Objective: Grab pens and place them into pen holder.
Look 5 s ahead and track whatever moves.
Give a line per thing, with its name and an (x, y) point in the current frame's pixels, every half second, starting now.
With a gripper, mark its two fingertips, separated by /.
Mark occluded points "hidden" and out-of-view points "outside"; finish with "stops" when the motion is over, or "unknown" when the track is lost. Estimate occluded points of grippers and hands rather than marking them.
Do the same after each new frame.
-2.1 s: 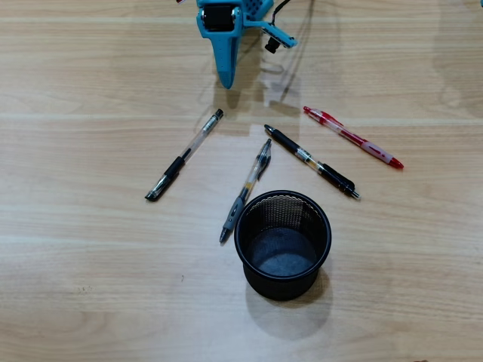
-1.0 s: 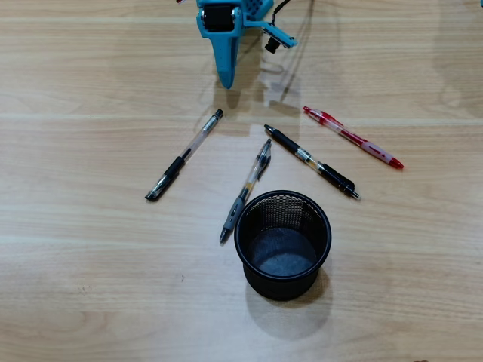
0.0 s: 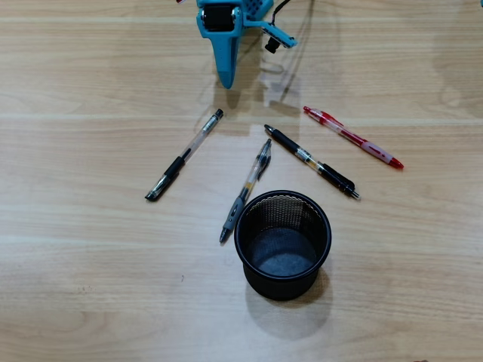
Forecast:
blue robot gripper: (228, 88)/(228, 85) (220, 59)/(223, 59) (214, 37)/(221, 39) (221, 46)/(228, 47) (250, 56)/(257, 56) (333, 63)/(339, 61) (344, 92)/(354, 84) (335, 126)/(353, 112) (334, 140)/(353, 123) (338, 137)/(352, 124) (343, 129)/(351, 122)

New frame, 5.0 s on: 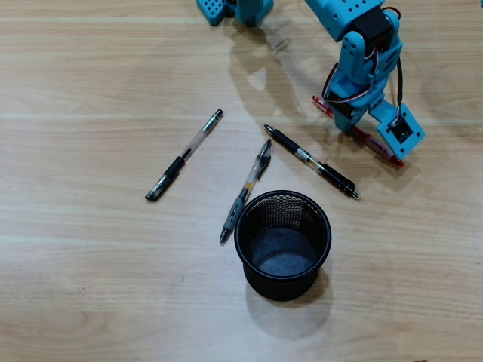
red click pen: (358, 131) (330, 89) (298, 66) (311, 64) (330, 96) (272, 207) (271, 228) (271, 256) (275, 253) stops
blue robot gripper: (345, 132)/(352, 124) (315, 88)/(326, 81) (283, 68)/(296, 62) (289, 78)/(303, 75) (307, 125)/(325, 123) (262, 220)/(281, 218) (262, 238)/(281, 235) (261, 213)/(280, 210) (264, 127)/(274, 127) (267, 68)/(274, 68) (302, 87)/(308, 85)

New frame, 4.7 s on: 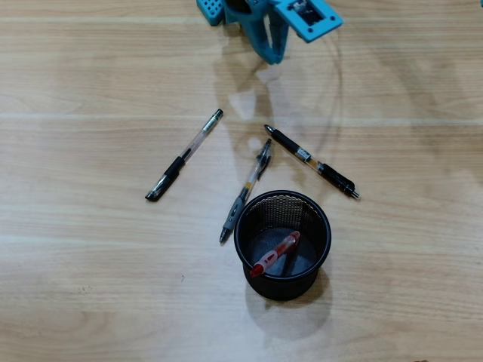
black click pen: (312, 162) (312, 162) (312, 162) (312, 162) (312, 162) (312, 162) (313, 158) (304, 133) (290, 78) (295, 20) (285, 63)
blue robot gripper: (272, 63)/(278, 63) (328, 107)/(333, 104) (309, 141)/(315, 138) (301, 156)/(314, 143) (297, 163)/(313, 146) (297, 165)/(312, 148) (300, 161)/(312, 149) (291, 135)/(301, 129) (274, 84)/(289, 80) (276, 37)/(298, 36) (274, 90)/(296, 85)

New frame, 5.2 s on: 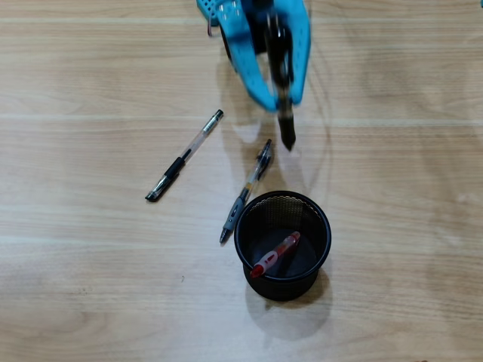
black click pen: (281, 80) (282, 197) (283, 233) (277, 257) stops
blue robot gripper: (273, 111)/(295, 104) (274, 214)/(295, 209) (277, 236)/(297, 231) (274, 212)/(290, 210) (248, 137)/(258, 138) (214, 101)/(222, 102) (189, 81)/(197, 83) (196, 123)/(203, 125) (178, 141)/(187, 145) (175, 143)/(191, 154) (177, 151)/(193, 164)

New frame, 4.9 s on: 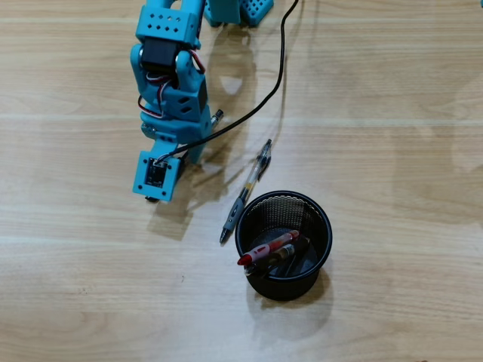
clear pen with black cap: (184, 155) (187, 156) (175, 144) (161, 106) (178, 61) (206, 65) (251, 143) (297, 220) (297, 236) (282, 265) (282, 265)
blue robot gripper: (176, 150)/(194, 164) (179, 157)/(192, 166) (168, 148)/(178, 153) (154, 111)/(168, 114) (170, 69)/(189, 69) (198, 75)/(219, 73) (243, 152)/(263, 149) (288, 228)/(308, 224) (288, 242)/(308, 237) (270, 222)/(298, 214) (259, 147)/(268, 147)

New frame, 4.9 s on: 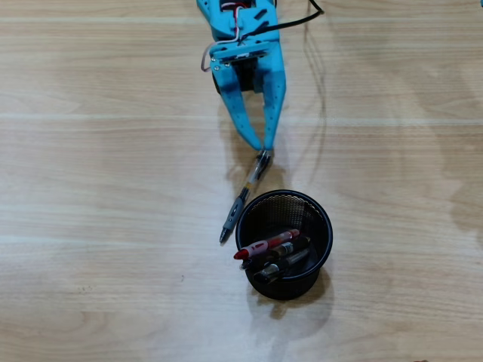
clear pen with grey grip: (246, 191) (246, 191) (246, 191) (246, 191) (246, 191) (246, 191) (243, 189) (227, 188) (211, 179) (212, 123) (295, 60)
blue robot gripper: (259, 149)/(268, 149) (260, 137)/(268, 137) (260, 135)/(269, 136) (256, 171)/(267, 173) (239, 173)/(256, 179) (239, 174)/(257, 179) (241, 176)/(253, 181) (227, 176)/(238, 179) (211, 170)/(223, 173) (212, 119)/(228, 121) (287, 84)/(309, 78)

